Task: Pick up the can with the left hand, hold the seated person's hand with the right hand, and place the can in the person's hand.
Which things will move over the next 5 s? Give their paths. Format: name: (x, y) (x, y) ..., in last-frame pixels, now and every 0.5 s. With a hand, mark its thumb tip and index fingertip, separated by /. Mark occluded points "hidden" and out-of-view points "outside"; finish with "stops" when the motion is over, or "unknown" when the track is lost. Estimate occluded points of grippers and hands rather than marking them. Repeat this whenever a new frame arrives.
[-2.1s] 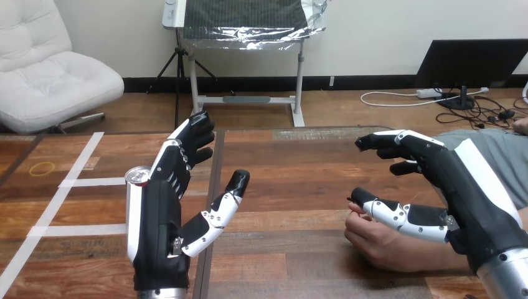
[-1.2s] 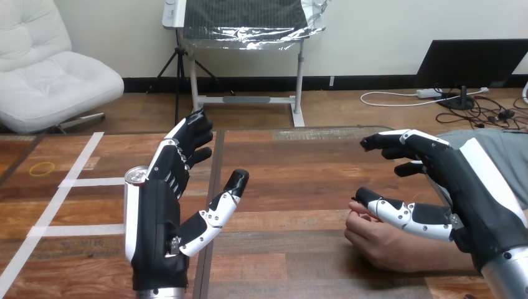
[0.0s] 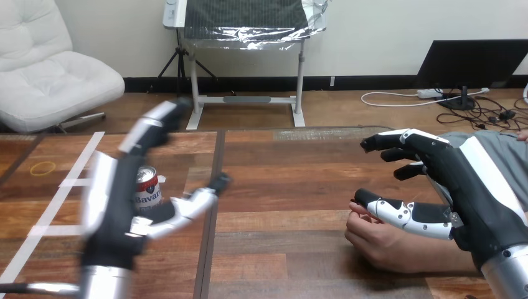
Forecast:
left robot hand: (225, 177)/(188, 102) (182, 167)/(139, 83) (166, 177)/(140, 97) (154, 173)/(140, 95) (160, 169)/(151, 94) (175, 177)/(168, 109) (180, 181)/(176, 117) (177, 186)/(175, 121) (172, 191)/(172, 124) (168, 196)/(169, 126) (164, 195)/(165, 126)

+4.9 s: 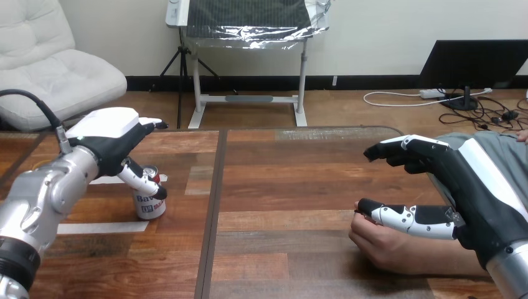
left robot hand: (165, 195)/(167, 126) (161, 197)/(159, 127) (159, 197)/(154, 126) (162, 200)/(151, 135) (166, 210)/(152, 149) (171, 215)/(155, 156) (175, 214)/(158, 156) (177, 212)/(159, 155) (179, 210)/(160, 153) (178, 210)/(160, 154) (170, 213)/(154, 160)
right robot hand: (359, 204)/(365, 154) (360, 206)/(365, 154) (361, 206)/(366, 155) (361, 208)/(365, 159) (362, 211)/(365, 160) (362, 212)/(365, 161) (362, 213)/(365, 161) (363, 215)/(365, 163) (363, 217)/(365, 165) stops

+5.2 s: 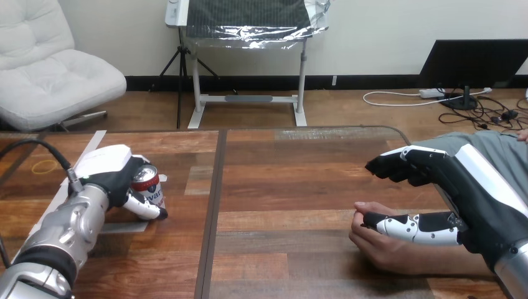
left robot hand: (166, 215)/(150, 164) (158, 215)/(140, 164) (152, 216)/(134, 164) (149, 216)/(132, 164) (151, 216)/(135, 165) (153, 215)/(140, 165) (158, 210)/(147, 166) (162, 205)/(154, 166) (166, 196)/(152, 155) (169, 187)/(151, 147) (170, 187)/(154, 150)

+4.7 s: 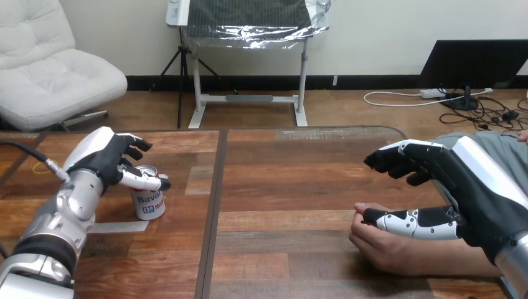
left robot hand: (170, 185)/(152, 146) (170, 188)/(156, 153) (168, 193)/(157, 161) (167, 198)/(157, 165) (166, 199)/(157, 166) (167, 196)/(157, 166) stops

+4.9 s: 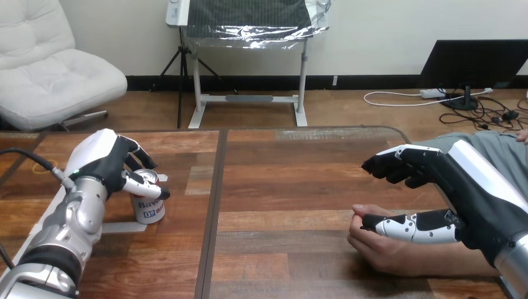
left robot hand: (169, 195)/(156, 167) (167, 194)/(154, 166) (168, 194)/(155, 166) (168, 193)/(155, 165) (168, 193)/(155, 165) (168, 193)/(155, 165) (170, 198)/(159, 167) (171, 207)/(163, 172) (173, 212)/(165, 176) stops

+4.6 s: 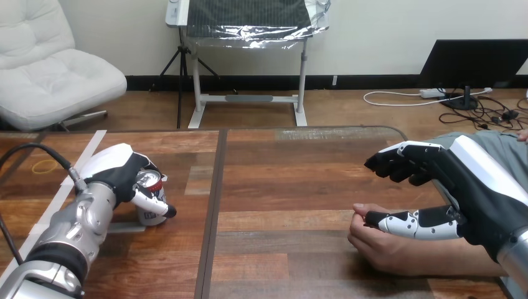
red and white Bavaria can: (150, 197) (150, 198) (151, 198) (151, 199) (152, 198) (153, 198) (153, 197) (160, 193) (181, 182) (202, 171) (226, 161)
left robot hand: (175, 213)/(165, 177) (174, 213)/(164, 177) (172, 213)/(163, 177) (171, 212)/(162, 177) (171, 212)/(163, 177) (172, 212)/(165, 178) (173, 211)/(166, 177) (179, 206)/(171, 173) (201, 197)/(193, 163) (222, 188)/(215, 153) (245, 179)/(239, 144)

